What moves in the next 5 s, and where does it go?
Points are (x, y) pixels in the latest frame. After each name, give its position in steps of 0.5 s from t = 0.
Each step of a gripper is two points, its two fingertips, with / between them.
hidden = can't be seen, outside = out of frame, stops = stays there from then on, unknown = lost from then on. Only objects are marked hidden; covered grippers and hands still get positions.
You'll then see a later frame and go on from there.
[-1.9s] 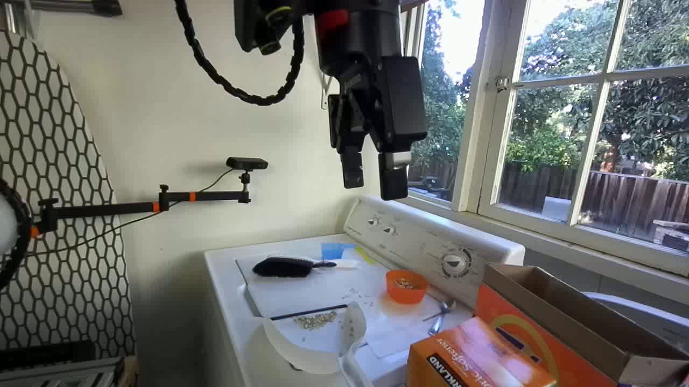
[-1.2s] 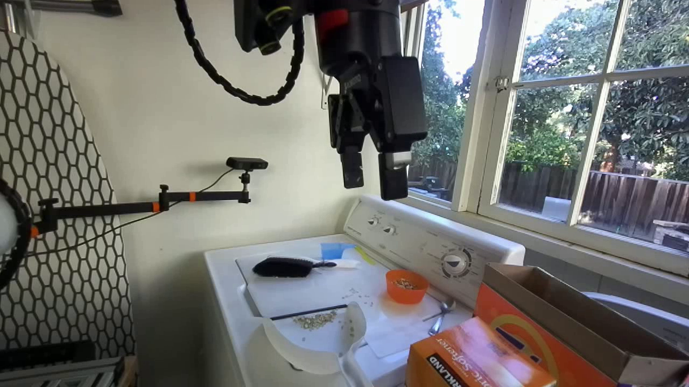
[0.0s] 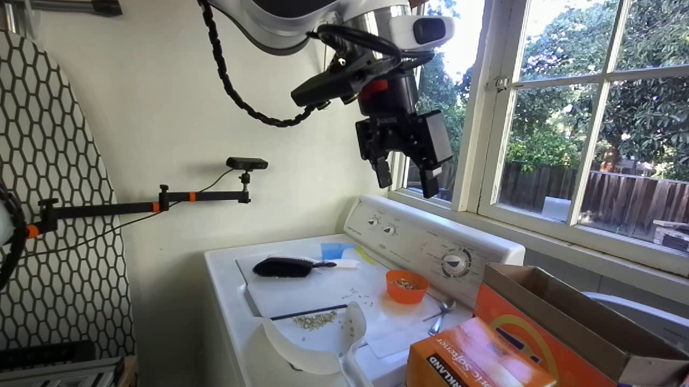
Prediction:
gripper: (431, 196)/(388, 189) (432, 205)/(392, 193) (450, 217)/(412, 201) (425, 233)/(395, 215) (415, 259)/(387, 238) (415, 267)/(387, 245) (415, 267)/(387, 245) (407, 278)/(379, 256) (400, 288)/(374, 265) (395, 300)/(376, 282) (393, 300)/(389, 297)

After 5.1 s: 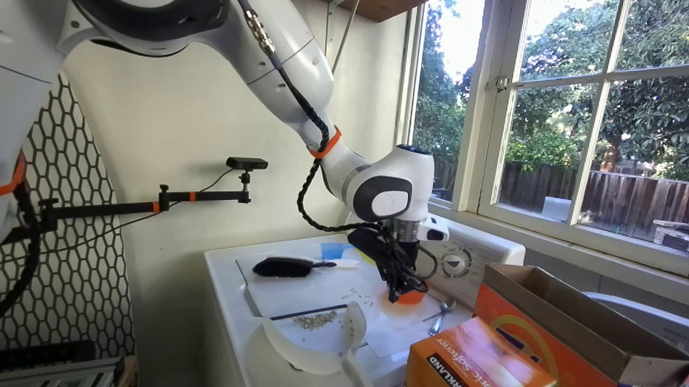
white paper napkin: (392, 340) (392, 340) (392, 340) (390, 337) (384, 330) (378, 322) (375, 314) (371, 305) (365, 296) (359, 290) (355, 287)
gripper: (394, 301)/(393, 301) (405, 312)/(405, 312) (412, 327)/(412, 327) (413, 328)/(412, 328) (406, 321)/(406, 321) (401, 315)/(401, 315) (398, 308)/(398, 308) (394, 301)/(394, 301) (388, 295)/(388, 295) (379, 292)/(379, 291) (373, 290)/(373, 290)

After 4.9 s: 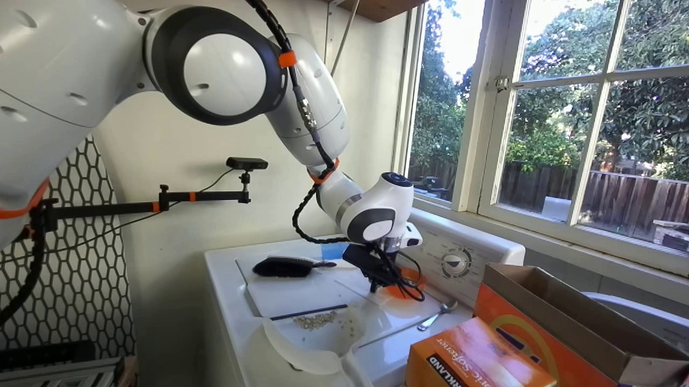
gripper: (374, 291)/(374, 291) (361, 290)/(361, 290) (353, 293)/(353, 293) (354, 291)/(350, 289) (374, 277)/(354, 267) (378, 280)/(354, 268) (377, 277)/(351, 261) (365, 284)/(339, 268) (363, 294)/(337, 280) (364, 298)/(338, 285) (359, 296)/(348, 291)

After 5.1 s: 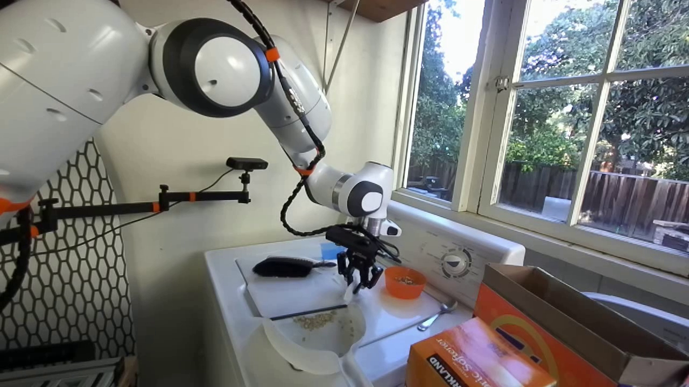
white paper napkin: (351, 289) (360, 287) (366, 282) (371, 276) (375, 271) (374, 273) stops
gripper: (357, 295)/(351, 292) (364, 293)/(360, 291) (371, 279)/(368, 278) (378, 268)/(375, 268) (383, 265)/(379, 264) (383, 270)/(380, 269) (378, 274)/(375, 274) (379, 273)/(376, 273) (383, 269)/(380, 269) (379, 268)/(376, 267) (376, 273)/(373, 273)

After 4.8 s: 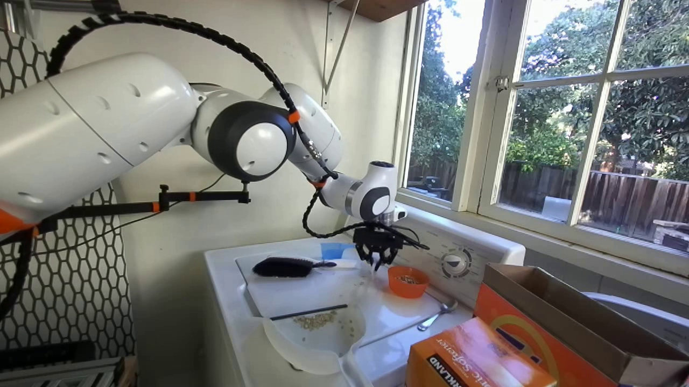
white paper napkin: (369, 274) (368, 275) (368, 276) (366, 278) (364, 279) (360, 282) (354, 283) (345, 285) (335, 286) (326, 288) (330, 284)
small beige crumbs: (360, 283) (360, 283) (360, 283) (360, 283) (359, 284) (355, 285) (349, 286) (341, 287) (332, 288) (325, 290) (324, 290)
gripper: (377, 271)/(374, 270) (376, 273)/(373, 273) (376, 276)/(372, 276) (375, 280)/(372, 279) (372, 281)/(369, 280) (367, 284)/(364, 283) (360, 286)/(356, 285) (350, 288)/(346, 288) (338, 291)/(335, 290) (329, 295)/(326, 294) (330, 291)/(327, 290)

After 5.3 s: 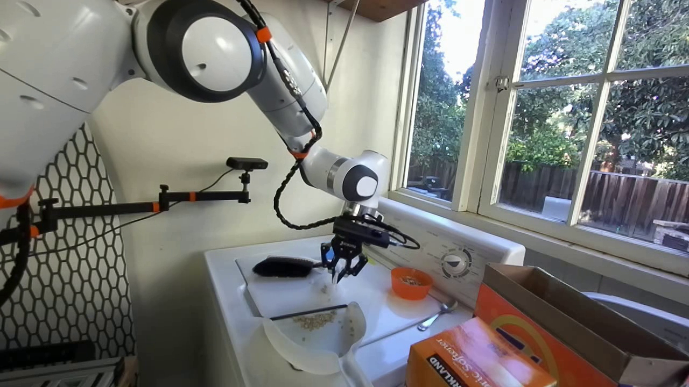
white paper napkin: (333, 281) (338, 285) (340, 286) (335, 286) (328, 286) (319, 287) (317, 289) (324, 287) (333, 283) (332, 292) (325, 293)
gripper: (336, 285)/(333, 284) (345, 281)/(342, 281) (346, 285)/(343, 284) (343, 284)/(339, 284) (335, 288)/(332, 287) (325, 292)/(322, 291) (317, 299)/(314, 298) (336, 282)/(332, 281) (340, 284)/(337, 283) (333, 294)/(330, 293) (327, 297)/(324, 296)

